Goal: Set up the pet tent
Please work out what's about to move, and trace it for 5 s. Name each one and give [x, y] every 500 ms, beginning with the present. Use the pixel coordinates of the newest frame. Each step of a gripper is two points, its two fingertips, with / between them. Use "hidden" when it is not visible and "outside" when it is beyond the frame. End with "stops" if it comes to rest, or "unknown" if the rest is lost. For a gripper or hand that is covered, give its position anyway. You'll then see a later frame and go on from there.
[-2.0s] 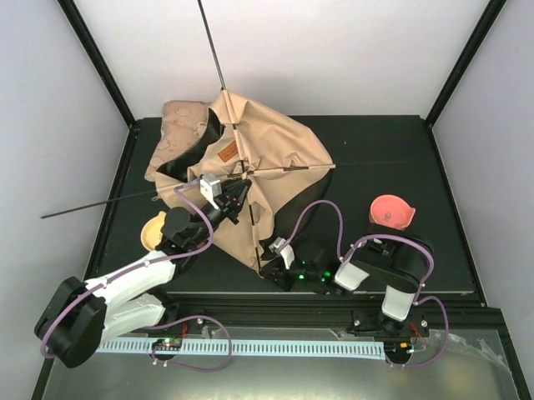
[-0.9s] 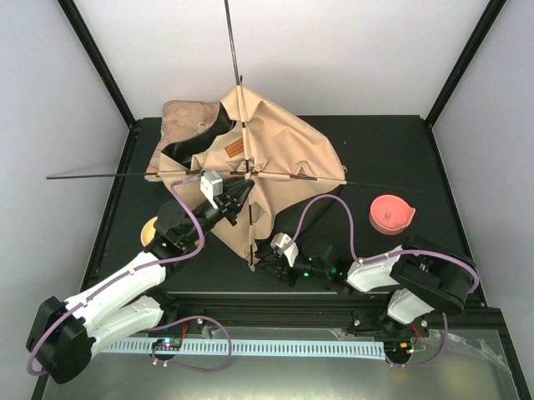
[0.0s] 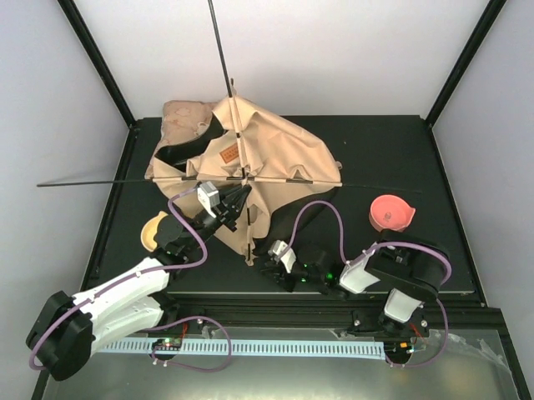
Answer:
tan fabric pet tent with black poles: [247, 175] [244, 173] [244, 173] [244, 173] [249, 174] [245, 174] [247, 174] [248, 173] [247, 173] [244, 172] [239, 166]
robot's right gripper: [261, 272]/[265, 264] [253, 270]/[257, 263] [255, 267]/[255, 266] [257, 264]/[257, 264] [254, 252]/[255, 251] [257, 269]/[261, 263] [253, 270]/[257, 264] [252, 270]/[254, 265] [251, 267]/[252, 265] [258, 264]/[259, 263] [260, 259]/[260, 259]

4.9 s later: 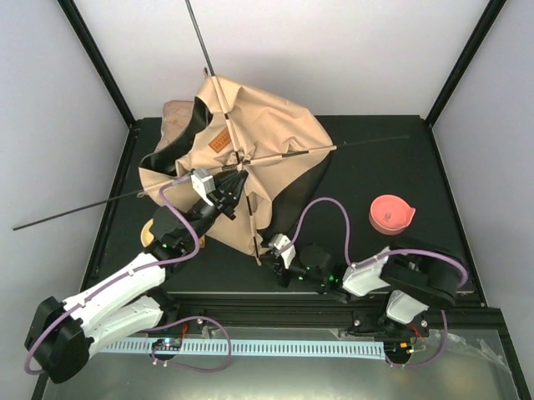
tan fabric pet tent with black poles: [238, 165] [249, 173] [255, 178] [254, 180] [257, 182] [266, 184] [275, 184] [291, 170] [308, 168] [323, 156] [321, 158]
robot's left gripper: [245, 171]/[246, 172] [258, 187]/[260, 188] [256, 190]/[258, 191] [258, 192]/[259, 193] [263, 195]/[264, 197] [270, 198]/[271, 200] [276, 190]/[281, 196] [285, 173]/[290, 178] [297, 175]/[298, 177] [325, 159]/[326, 161] [316, 177]/[317, 178]
robot's right gripper: [260, 258]/[260, 258] [258, 262]/[259, 259] [260, 255]/[265, 245] [265, 184]/[279, 168] [254, 108]/[278, 92] [257, 93]/[269, 88] [271, 98]/[272, 97] [281, 102]/[283, 101] [299, 109]/[301, 108] [323, 106]/[325, 105] [305, 140]/[307, 139]

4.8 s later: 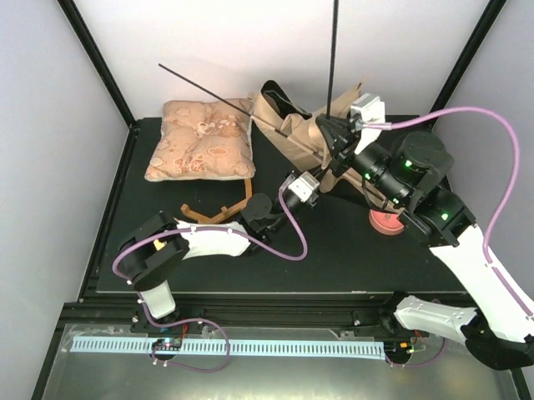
tan fabric pet tent with black poles: [325, 150] [312, 174] [300, 194] [304, 201] [309, 202] [310, 202] [310, 202] [310, 202] [310, 202] [312, 197] [311, 193]
robot's left gripper: [325, 162]/[327, 164] [305, 197]/[307, 198] [286, 214]/[293, 219] [259, 219]/[275, 230] [257, 190]/[273, 196] [289, 188]/[308, 189] [280, 184]/[301, 187] [264, 160]/[270, 180] [286, 165]/[289, 177] [300, 176]/[301, 177] [300, 176]/[301, 177]
robot's right gripper: [316, 121]/[318, 120] [299, 160]/[300, 159] [288, 189]/[289, 188] [289, 215]/[290, 214] [295, 230]/[295, 229] [295, 235]/[296, 234] [295, 236]/[296, 234] [295, 237]/[296, 236] [295, 238]/[296, 237] [295, 244]/[299, 233] [308, 219]/[318, 202]

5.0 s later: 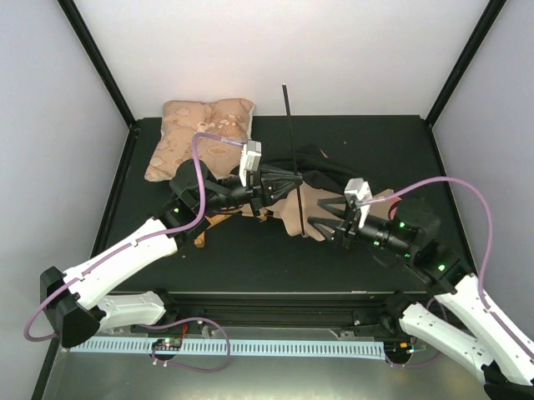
robot's left gripper: [300, 176]/[301, 177] [297, 186]/[297, 187] [295, 196]/[296, 198] [296, 200]/[296, 201] [284, 191]/[289, 208] [274, 188]/[288, 197] [279, 196]/[282, 222] [290, 188]/[283, 208] [298, 200]/[285, 218] [307, 202]/[297, 222] [313, 193]/[300, 214]
robot's right gripper: [308, 219]/[318, 203] [300, 166]/[309, 150] [283, 146]/[288, 138] [283, 144]/[285, 140] [297, 162]/[298, 161] [305, 190]/[305, 188] [306, 197]/[306, 196] [306, 203]/[306, 201] [305, 204]/[305, 203] stops

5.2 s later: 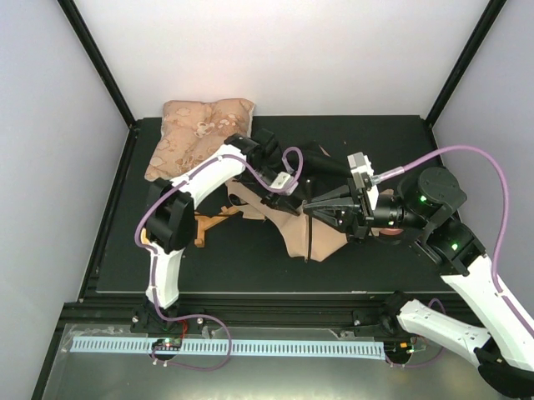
tan fabric pet tent with black poles: [306, 198] [306, 197] [310, 188] [307, 179] [292, 181] [282, 183] [275, 184] stops
wooden bowl stand: [218, 216] [218, 215] [215, 199] [215, 199] [215, 199] [215, 199] hidden hidden hidden hidden hidden
robot's left gripper: [308, 202]/[299, 215] [296, 213]/[296, 213] [299, 208]/[299, 209] [297, 197]/[298, 197] [292, 195]/[292, 196] [288, 195]/[288, 195] [285, 194]/[285, 195] [285, 194]/[285, 195] [284, 198]/[284, 198] [281, 203]/[281, 203] [284, 206]/[284, 206]
robot's right gripper: [304, 206]/[304, 205] [304, 207]/[304, 206] [304, 214]/[304, 212] [299, 217]/[300, 216] [297, 221]/[298, 219] [298, 224]/[298, 223] [296, 224]/[297, 223] [295, 224]/[295, 223] [294, 226]/[294, 224] [294, 228]/[295, 227] [295, 230]/[295, 229]

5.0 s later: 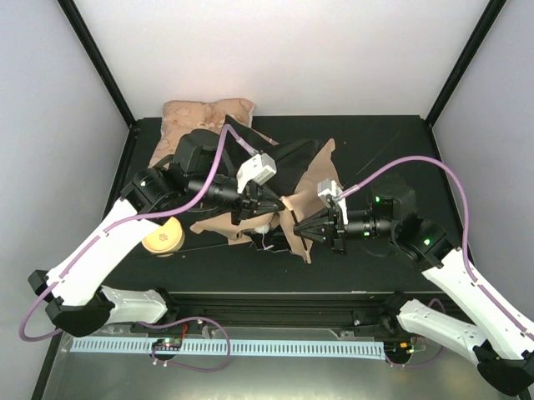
tan fabric pet tent with black poles: [274, 187] [275, 188] [276, 189] [282, 189] [293, 183] [306, 176] [308, 175] [309, 175] [304, 173] [288, 165] [290, 166]
wooden bowl stand: hidden hidden hidden [215, 199] [215, 199] [215, 199] [215, 199] [215, 199] [215, 199] [214, 200] [207, 208]
robot's left gripper: [284, 206]/[284, 206] [288, 215]/[288, 215] [287, 209]/[289, 235] [234, 192]/[249, 234] [185, 186]/[217, 207] [212, 183]/[237, 200] [231, 195]/[247, 206] [238, 194]/[249, 201] [246, 191]/[247, 192] [246, 188]/[246, 188] [262, 205]/[263, 205]
robot's right gripper: [295, 230]/[295, 229] [295, 233]/[296, 231] [295, 232]/[295, 230] [313, 184]/[314, 183] [318, 182]/[319, 181] [314, 207]/[315, 205] [317, 216]/[318, 214] [319, 216]/[320, 214] [317, 215]/[317, 213] [324, 179]/[325, 177] [349, 131]/[351, 131]

